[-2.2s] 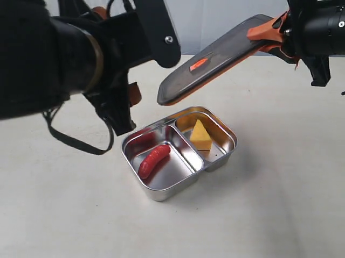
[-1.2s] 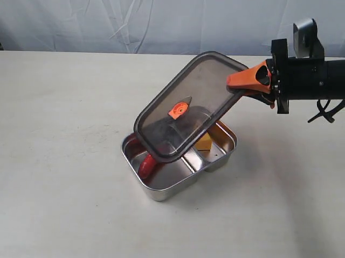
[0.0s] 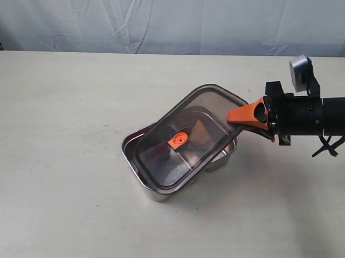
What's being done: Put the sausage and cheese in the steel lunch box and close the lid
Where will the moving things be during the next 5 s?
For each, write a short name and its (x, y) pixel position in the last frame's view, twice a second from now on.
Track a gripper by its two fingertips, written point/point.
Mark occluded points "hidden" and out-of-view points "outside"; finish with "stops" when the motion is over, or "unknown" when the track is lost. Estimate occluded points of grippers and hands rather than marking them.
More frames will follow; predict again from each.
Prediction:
tinted lid with orange valve: (190, 138) (191, 141) (193, 145) (196, 148) stops
robot's left gripper: outside outside outside outside outside outside outside/(5, 15) outside/(5, 15) outside/(4, 17) outside outside
robot's right gripper: (227, 118)/(230, 122) (229, 124)/(232, 129) (232, 129)/(235, 134) (235, 142)/(245, 150) (236, 143)/(249, 153) (235, 138)/(250, 149) (235, 131)/(249, 144) (232, 131)/(246, 143) (220, 122)/(236, 132) (224, 127)/(241, 136) (227, 126)/(244, 136)

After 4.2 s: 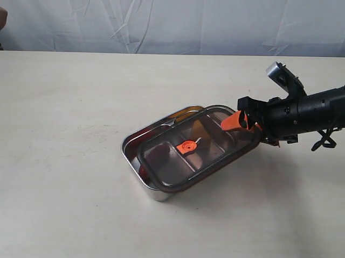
tinted lid with orange valve: (198, 147) (197, 148) (196, 149) (194, 148) (194, 149) (194, 150) (194, 150) (194, 150) (194, 150) (194, 150) (191, 149)
robot's left gripper: outside/(3, 18) outside outside (63, 89)/(88, 117) (72, 95)/(96, 122) (80, 99)/(103, 127) (85, 114)/(86, 115) (85, 111)/(85, 112) (85, 111)/(85, 112) (84, 109)/(84, 109) (82, 105)/(83, 106)
robot's right gripper: (221, 126)/(238, 136) (225, 127)/(242, 136) (226, 125)/(243, 135) (224, 121)/(240, 132) (227, 121)/(244, 132) (232, 102)/(249, 113) (272, 139)/(272, 139) (268, 153)/(268, 153) (263, 158)/(263, 158) (256, 157)/(256, 157) (254, 156)/(254, 156)

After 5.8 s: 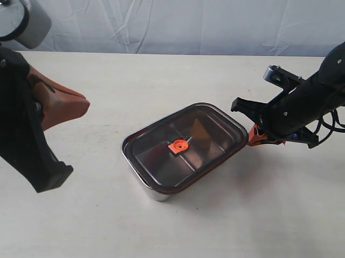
robot's left gripper: (82, 105)/(83, 106) (82, 107)/(82, 108) (85, 105)/(85, 106) (87, 105)/(87, 105) (78, 113)/(79, 113) (81, 111)/(82, 111) (86, 106)/(86, 107) (86, 106)/(86, 107) (86, 106)/(86, 106) (80, 110)/(80, 110) (76, 116)/(76, 116)
robot's right gripper: (248, 141)/(248, 141) (247, 142)/(247, 142) (247, 142)/(247, 142) (247, 143)/(247, 143) (265, 146)/(265, 146) (263, 133)/(263, 133) (254, 136)/(254, 136) (253, 137)/(253, 137) (244, 139)/(244, 139) (238, 114)/(238, 114) (251, 126)/(251, 126)

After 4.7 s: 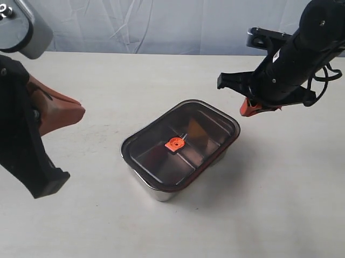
robot's left gripper: (78, 112)/(78, 112) (111, 161)/(111, 162) (159, 194)/(159, 194) (180, 215)/(180, 215) (185, 204)/(185, 205) (184, 199)/(184, 199) (171, 201)/(171, 202) (169, 198)/(169, 199) (155, 198)/(155, 198) (149, 194)/(149, 195) (149, 184)/(149, 184)
robot's right gripper: (243, 112)/(243, 112) (252, 127)/(252, 127) (255, 127)/(255, 127) (257, 123)/(257, 123) (259, 116)/(259, 116) (259, 116)/(259, 116) (260, 115)/(260, 115) (260, 116)/(260, 116) (262, 118)/(262, 118) (262, 115)/(262, 115) (258, 129)/(258, 129)

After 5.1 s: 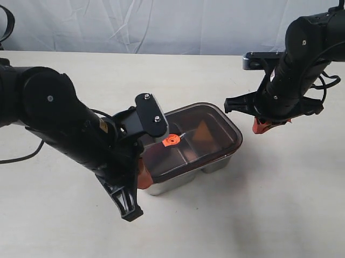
robot's left gripper: (149, 184)/(149, 184) (149, 184)/(149, 185) (149, 175)/(149, 175) (150, 170)/(150, 170) (150, 169)/(150, 169) (151, 165)/(151, 165) (128, 131)/(128, 131) (144, 142)/(144, 142) (152, 148)/(152, 149) (155, 149)/(155, 149) (145, 95)/(145, 95)
robot's right gripper: (257, 130)/(257, 130) (238, 135)/(238, 135) (238, 127)/(238, 127) (238, 131)/(238, 131) (246, 133)/(246, 133) (221, 138)/(221, 138) (220, 143)/(220, 143) (220, 145)/(220, 145) (219, 146)/(219, 146) (215, 146)/(215, 146) (255, 75)/(255, 75)

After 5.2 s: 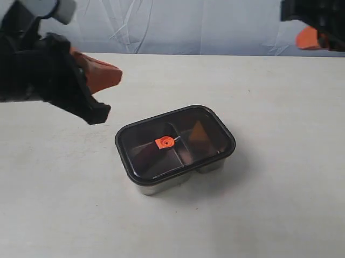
robot's left gripper: (121, 75)/(121, 75) (75, 88)/(75, 89) (75, 88)/(75, 89) (75, 88)/(75, 89) (75, 88)/(75, 89) (75, 88)/(75, 89) (75, 88)/(75, 89) (11, 86)/(12, 86) outside outside outside
robot's right gripper: (300, 41)/(300, 41) outside outside outside outside outside outside outside stops

